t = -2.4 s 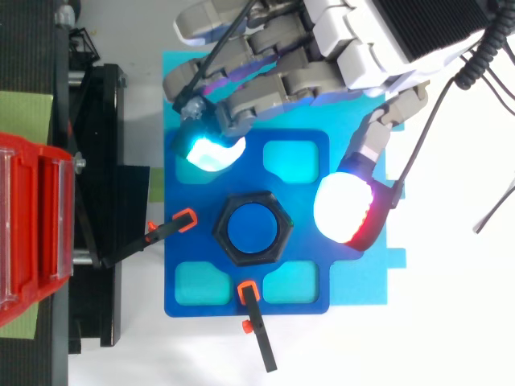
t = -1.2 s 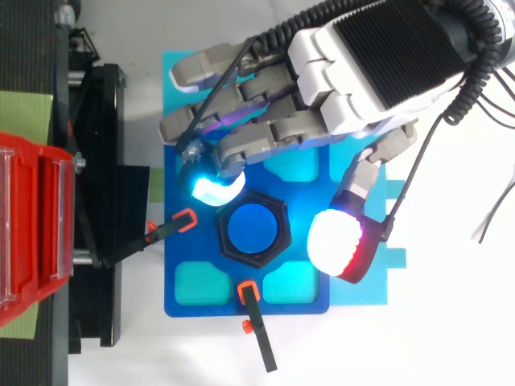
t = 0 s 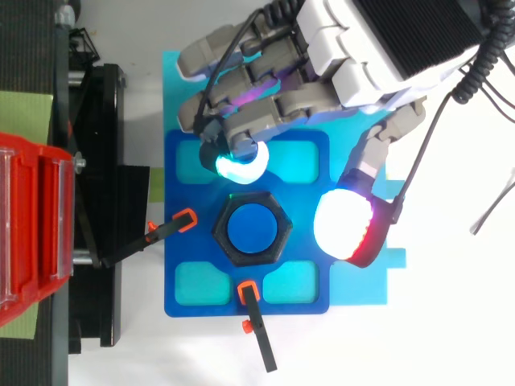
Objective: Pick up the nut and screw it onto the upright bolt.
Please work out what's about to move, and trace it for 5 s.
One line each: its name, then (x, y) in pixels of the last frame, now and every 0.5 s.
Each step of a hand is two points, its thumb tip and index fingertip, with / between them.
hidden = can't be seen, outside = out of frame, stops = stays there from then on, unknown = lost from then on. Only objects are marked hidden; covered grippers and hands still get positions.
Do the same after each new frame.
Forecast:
five-fingered robot hand: (333, 228)/(244, 173) (335, 216)/(229, 163) (334, 225)/(216, 171) (332, 234)/(203, 179) (330, 240)/(198, 185) (326, 241)/(204, 187) (323, 243)/(211, 188) (327, 226)/(229, 168) (328, 231)/(218, 176) (321, 259)/(207, 207) (323, 250)/(224, 193)

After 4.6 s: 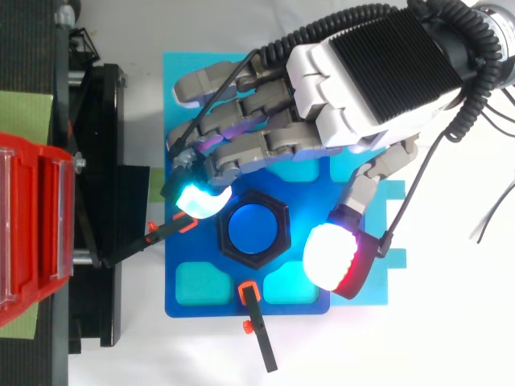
five-fingered robot hand: (321, 260)/(208, 207) (323, 248)/(228, 189) (327, 225)/(253, 175) (329, 223)/(221, 171) (325, 243)/(200, 191) (322, 267)/(200, 219) (320, 271)/(206, 221) (323, 255)/(220, 202) (325, 236)/(240, 182) (327, 236)/(245, 182) (329, 241)/(219, 187)

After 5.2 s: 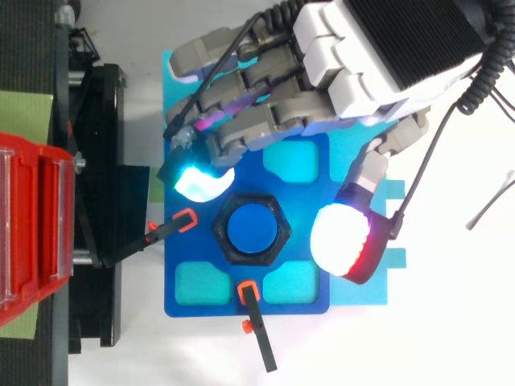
five-fingered robot hand: (330, 243)/(208, 190) (322, 277)/(201, 226) (321, 265)/(209, 212) (320, 253)/(218, 198) (322, 241)/(230, 187) (326, 229)/(245, 178) (333, 231)/(223, 178) (329, 267)/(195, 217) (328, 277)/(199, 228) (327, 270)/(204, 220) (327, 255)/(217, 200)

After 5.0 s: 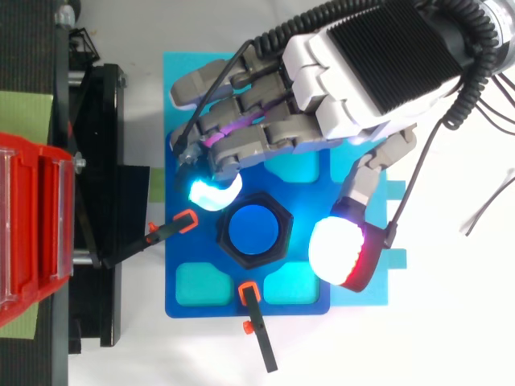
five-fingered robot hand: (327, 254)/(218, 199) (330, 234)/(243, 181) (334, 226)/(243, 171) (336, 227)/(228, 173) (332, 251)/(204, 201) (327, 275)/(204, 226) (326, 274)/(213, 221) (328, 259)/(225, 202) (328, 247)/(232, 192) (331, 232)/(240, 177) (335, 217)/(249, 160)

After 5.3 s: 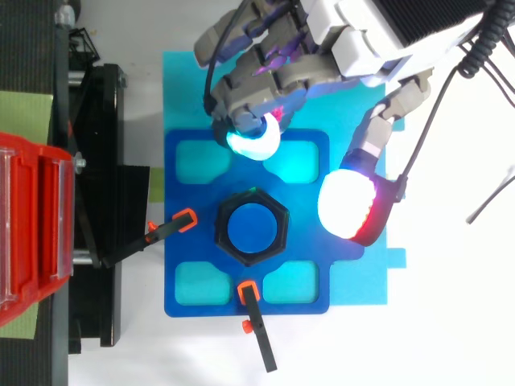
five-fingered robot hand: (337, 208)/(255, 150) (330, 234)/(234, 189) (323, 261)/(212, 228) (322, 266)/(201, 234) (324, 257)/(196, 217) (325, 248)/(192, 203) (322, 246)/(196, 201) (321, 246)/(208, 201) (324, 233)/(221, 185) (329, 212)/(234, 160) (328, 229)/(216, 173)

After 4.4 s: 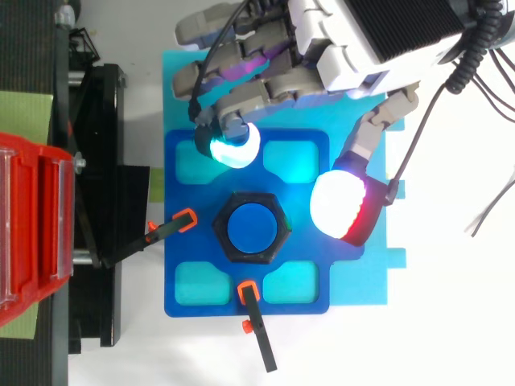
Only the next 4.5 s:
five-fingered robot hand: (329, 208)/(237, 157) (328, 226)/(220, 171) (328, 243)/(203, 184) (323, 259)/(196, 198) (319, 270)/(205, 207) (318, 259)/(217, 197) (317, 242)/(230, 182) (317, 233)/(237, 178) (322, 234)/(228, 178) (331, 242)/(209, 181)

